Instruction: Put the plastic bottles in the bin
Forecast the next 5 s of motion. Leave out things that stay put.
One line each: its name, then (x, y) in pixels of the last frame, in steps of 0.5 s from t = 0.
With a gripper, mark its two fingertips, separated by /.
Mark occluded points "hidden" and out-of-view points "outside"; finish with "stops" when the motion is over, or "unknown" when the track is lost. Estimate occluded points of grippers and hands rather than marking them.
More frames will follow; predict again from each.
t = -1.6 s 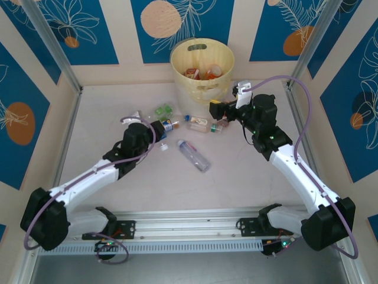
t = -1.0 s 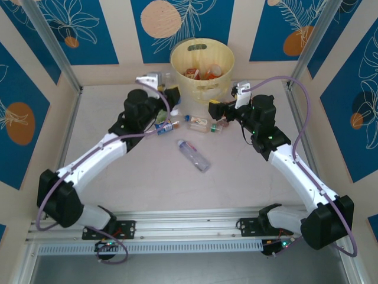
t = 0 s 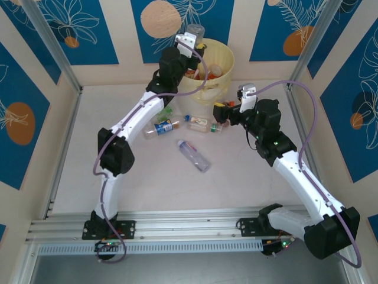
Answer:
clear bottle with white cap: (193, 46) hidden hidden (185, 67) stops
bottle with orange cap and label: (244, 102) (244, 102) (244, 102) (244, 102) (244, 102) (244, 102) (244, 102) (244, 102) (244, 103) (245, 108) (246, 120)
square clear bottle with green-white label: hidden hidden hidden hidden (246, 115) (246, 115) (246, 115) (246, 115) (246, 115) (245, 120) (239, 132)
robot's left gripper: (188, 39)/(199, 44) (183, 46)/(196, 51) (177, 46)/(199, 53) (181, 45)/(203, 50) (191, 57)/(209, 62) (176, 82)/(194, 87) (140, 108)/(161, 106) (126, 117)/(146, 110) (125, 118)/(144, 111) (126, 121)/(145, 113) (126, 124)/(144, 116)
robot's right gripper: (217, 103)/(238, 96) (219, 104)/(242, 98) (220, 105)/(242, 98) (226, 102)/(248, 98) (233, 101)/(255, 102) (241, 108)/(260, 111) (245, 105)/(264, 107) (243, 96)/(261, 97) (235, 84)/(251, 86) (233, 99)/(249, 103) (230, 117)/(247, 121)

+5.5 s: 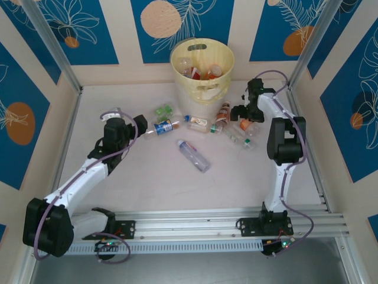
bottle with orange cap and label: (246, 125) (243, 127) (245, 122) (242, 104) (234, 80) (222, 63) (216, 60) (207, 72) (203, 76) stops
square clear bottle with green-white label: (237, 137) (236, 143) (236, 147) stops
robot's left gripper: (122, 127)/(140, 118) (120, 129)/(138, 120) (118, 130)/(136, 120) (125, 128)/(141, 119) (133, 127)/(149, 120) (132, 127)/(149, 120) (130, 128)/(146, 121) (129, 129)/(146, 122) (129, 129)/(146, 122) (132, 130)/(149, 123) (143, 121)/(160, 120)
robot's right gripper: (234, 120)/(252, 120) (233, 126)/(244, 125) (237, 120)/(248, 120) (237, 104)/(247, 104) (228, 64)/(235, 64) (209, 45)/(218, 46) (211, 55)/(224, 56) (211, 55)/(228, 56) (211, 56)/(230, 57) (220, 74)/(242, 73) (227, 90)/(249, 89)

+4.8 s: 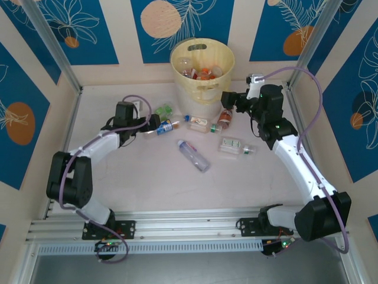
bottle with blue cap and label: (165, 127) (167, 130) (169, 133) (169, 133) (169, 133) (165, 131) (163, 122) (163, 102) (167, 69) (174, 39) (187, 37)
robot's left gripper: (139, 123)/(157, 120) (145, 125)/(162, 124) (155, 133)/(171, 135) (158, 129)/(175, 136) (162, 132)/(174, 138) (161, 131)/(170, 135) (158, 126)/(167, 129) (155, 113)/(164, 116) (152, 72)/(162, 72) (175, 46)/(185, 48) (188, 32)/(199, 34)
robot's right gripper: (225, 92)/(247, 90) (228, 91)/(250, 89) (230, 90)/(251, 89) (229, 92)/(251, 92) (231, 93)/(253, 93) (232, 93)/(254, 93) (230, 94)/(250, 92) (230, 92)/(251, 90) (231, 91)/(251, 88) (235, 94)/(256, 90) (237, 97)/(259, 95)

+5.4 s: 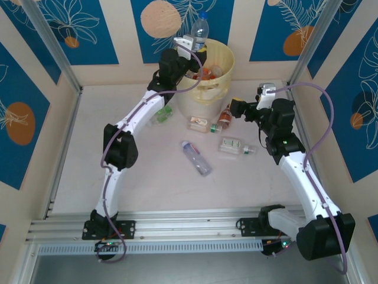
bottle with blue cap and label: (197, 43) (198, 54) (198, 66) (198, 69) stops
square clear bottle with green-white label: (236, 147) (236, 147) (236, 147) (236, 147) (236, 147) (236, 147) (236, 147) (235, 145) (234, 141) (232, 126) (229, 103)
robot's left gripper: (195, 45)/(205, 49) (192, 53)/(206, 57) (190, 56)/(209, 61) (189, 48)/(208, 54) (183, 64)/(201, 70) (171, 78)/(191, 83) (146, 93)/(167, 92) (129, 107)/(148, 100) (125, 111)/(143, 103) stops
robot's right gripper: (235, 98)/(256, 96) (234, 99)/(255, 98) (234, 100)/(255, 98) (233, 100)/(254, 99) (225, 123)/(243, 116) (223, 153)/(234, 139) (224, 155)/(234, 141) (227, 153)/(235, 143) (228, 146)/(235, 139) (228, 132)/(237, 124) (226, 113)/(235, 108)

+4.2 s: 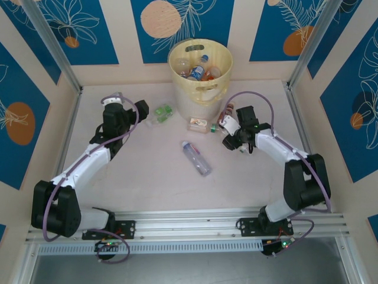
square clear bottle with green-white label: (233, 139) (231, 117) (228, 94) (220, 50) (213, 51) (215, 64) stops
robot's left gripper: (125, 112)/(142, 103) (125, 112)/(142, 103) (126, 113)/(143, 104) (123, 119)/(140, 109) (121, 124)/(138, 114) (122, 125)/(139, 116) (123, 125)/(141, 117) (140, 104)/(157, 106) (151, 107)/(166, 113) (158, 109)/(171, 116) (160, 108)/(171, 115)
robot's right gripper: (227, 141)/(234, 134) (230, 127)/(239, 120) (218, 92)/(226, 87) (210, 45)/(220, 44) (205, 45)/(215, 46) (201, 52)/(220, 52) (209, 59)/(230, 58) (225, 86)/(247, 86) (237, 87)/(259, 89) stops

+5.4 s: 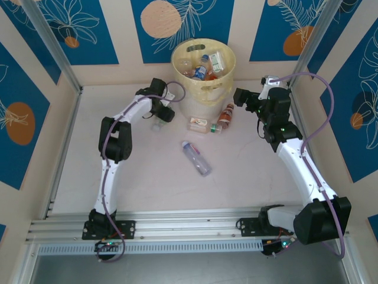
clear bottle with bright green label: (161, 118) (155, 124) (154, 112) (150, 92) (145, 63) (165, 40) (181, 44) (193, 53) (196, 63) stops
robot's left gripper: (160, 112)/(171, 118) (155, 119)/(163, 123) (152, 109)/(161, 112) (147, 92)/(156, 94) (142, 58)/(153, 61) (164, 35)/(174, 39) (184, 39)/(193, 44) (190, 45)/(200, 52) (182, 35)/(202, 45) (188, 52)/(206, 62) (197, 66)/(215, 76)
robot's right gripper: (240, 89)/(262, 93) (241, 90)/(263, 93) (241, 90)/(263, 93) (242, 90)/(263, 93) (241, 91)/(263, 94) (238, 92)/(259, 95) (234, 94)/(254, 94) (234, 95)/(254, 95) (234, 96)/(254, 96) (232, 101)/(252, 102) (237, 103)/(256, 109)

